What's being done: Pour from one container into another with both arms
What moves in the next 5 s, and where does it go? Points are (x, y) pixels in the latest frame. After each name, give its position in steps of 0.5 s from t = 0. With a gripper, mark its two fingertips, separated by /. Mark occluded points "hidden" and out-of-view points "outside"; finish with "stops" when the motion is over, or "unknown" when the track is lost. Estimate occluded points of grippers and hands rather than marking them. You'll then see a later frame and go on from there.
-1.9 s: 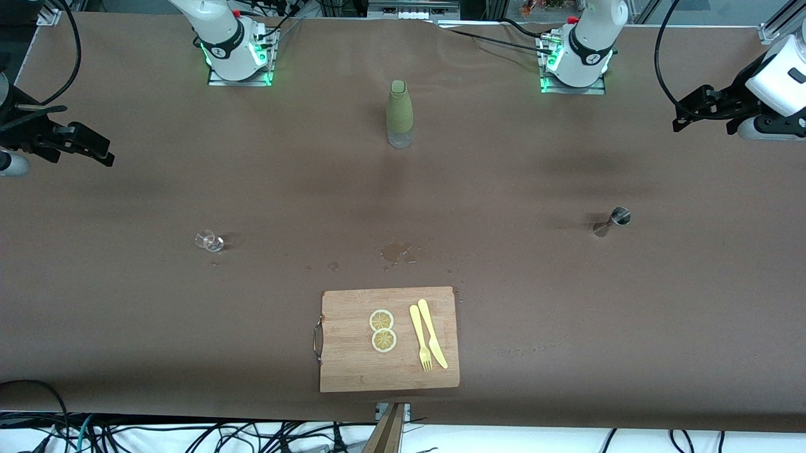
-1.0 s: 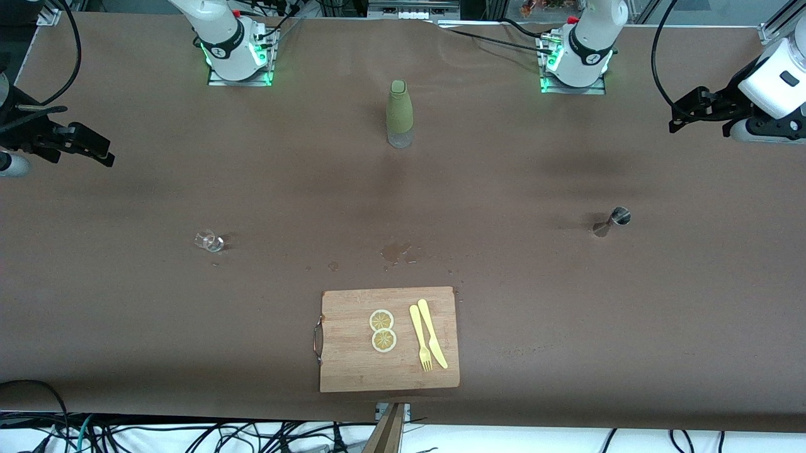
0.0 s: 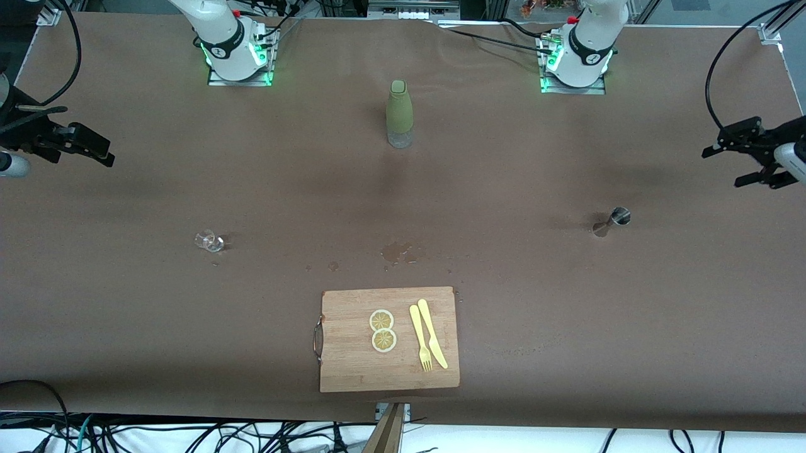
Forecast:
robot's left gripper: (703, 156)/(733, 182) (682, 169)/(700, 201) (674, 177)/(685, 213) (651, 189)/(660, 224) (633, 194)/(640, 227) (620, 199)/(627, 231) (609, 206)/(617, 238) (599, 209)/(608, 240) (594, 213)/(603, 244) (592, 216)/(600, 242) (591, 225)/(594, 236)
robot's right gripper: (59, 159)/(109, 162) (66, 163)/(116, 163) (79, 181)/(123, 160) (91, 200)/(115, 167) (121, 221)/(128, 186) (156, 232)/(157, 198) (171, 245)/(171, 212) (189, 256)/(189, 223) (206, 260)/(206, 228) (213, 263)/(213, 232) (217, 261)/(216, 234)

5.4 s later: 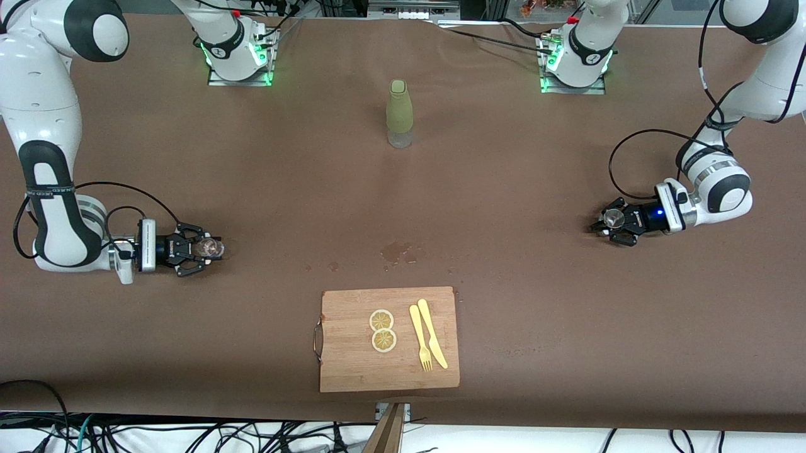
small clear glass cup: (212, 248) (219, 259) (230, 266) (243, 272) (276, 267) (312, 259) (342, 247) (369, 235) (394, 228) (406, 225) (411, 226)
metal jigger: (607, 223) (599, 222) (578, 224) (546, 227) (498, 225) (446, 223) (421, 227) (413, 235) (408, 240) (403, 242) (400, 240)
robot's left gripper: (590, 228)/(591, 232) (584, 227)/(584, 230) (570, 228)/(571, 231) (532, 232)/(532, 235) (479, 236)/(479, 239) (428, 230)/(428, 233) (406, 231)/(406, 235) (401, 241)/(402, 245) (396, 245)/(396, 248) stops
robot's right gripper: (220, 256)/(220, 240) (223, 266)/(223, 248) (243, 277)/(243, 259) (249, 281)/(249, 262) (279, 279)/(280, 260) (312, 265)/(317, 246) (330, 256)/(338, 238) (343, 246)/(352, 228) (359, 236)/(367, 218) (368, 230)/(375, 212) (375, 231)/(382, 213)

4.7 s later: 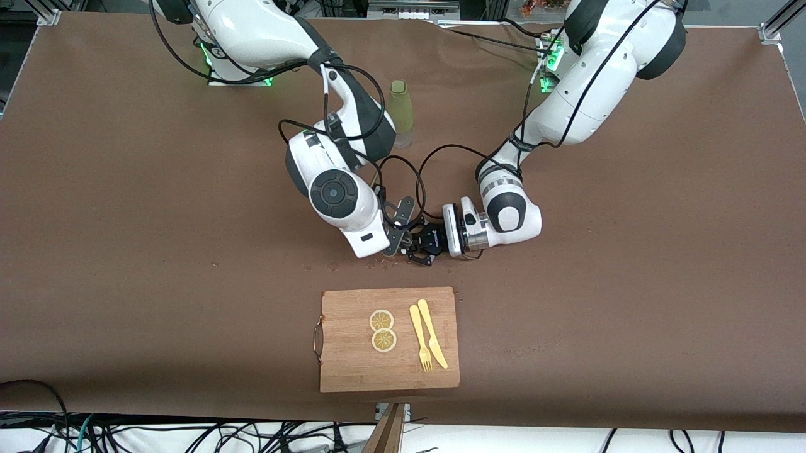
small clear glass cup: (409, 225) (413, 227) (414, 228) (414, 229) (414, 229) (414, 229) (414, 229) (413, 229) (412, 229) (391, 236) (338, 249)
robot's right gripper: (369, 230)/(377, 212) (376, 234)/(383, 216) (373, 240)/(381, 223) (375, 238)/(382, 221) (372, 240)/(379, 222) (371, 240)/(377, 223) (370, 240)/(377, 223) (371, 240)/(377, 223) (372, 240)/(379, 223) (364, 248)/(371, 230) (334, 259)/(339, 239)

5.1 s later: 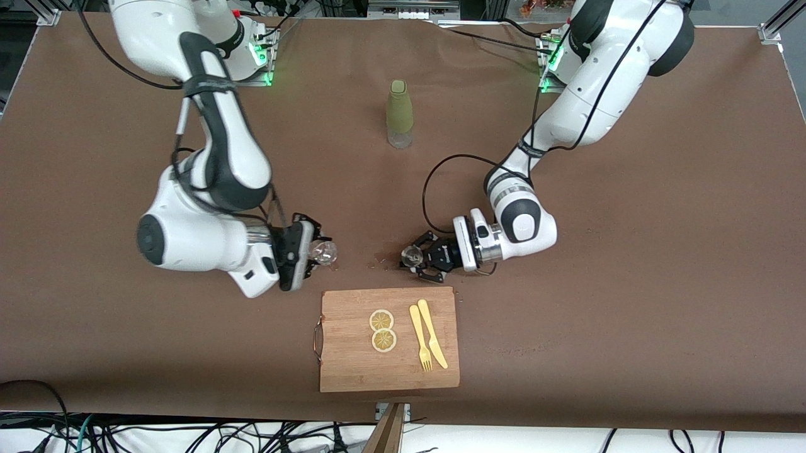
small clear glass cup: (324, 253) (267, 249) (224, 236) (207, 225) stops
metal jigger: (411, 258) (470, 261) (543, 256) (605, 244) (620, 230) (617, 224) stops
robot's left gripper: (400, 266)/(400, 269) (452, 270)/(452, 273) (527, 259)/(527, 262) (588, 246)/(589, 250) (600, 231)/(601, 234) (598, 227)/(598, 230) (591, 223)/(592, 226) (590, 219)/(591, 228) (594, 209)/(598, 239) (611, 206)/(615, 238) (664, 200)/(670, 235)
robot's right gripper: (322, 261)/(327, 241) (272, 263)/(274, 242) (231, 247)/(231, 228) (216, 234)/(216, 217) (212, 233)/(212, 216) (214, 234)/(214, 218) (210, 237)/(211, 221) (203, 244)/(204, 215) (184, 241)/(186, 210) (155, 233)/(155, 199) (144, 228)/(148, 191)

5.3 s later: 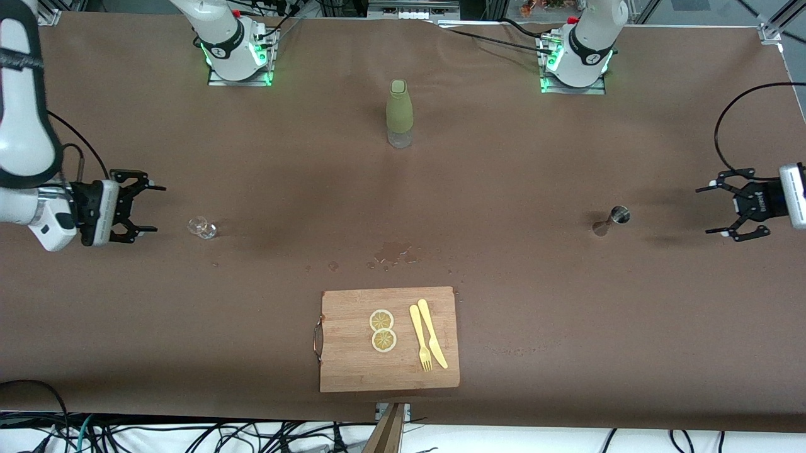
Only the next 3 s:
robot's left gripper: (697, 193)/(707, 231) (710, 175)/(730, 209) (673, 163)/(707, 182) (658, 157)/(705, 161) (671, 149)/(720, 152) (665, 148)/(716, 152) (658, 147)/(709, 152)
robot's right gripper: (154, 227)/(163, 190) (171, 215)/(195, 182) (163, 204)/(202, 186) (115, 166)/(161, 164) (53, 130)/(102, 136) (47, 136)/(97, 143) (46, 140)/(97, 148)

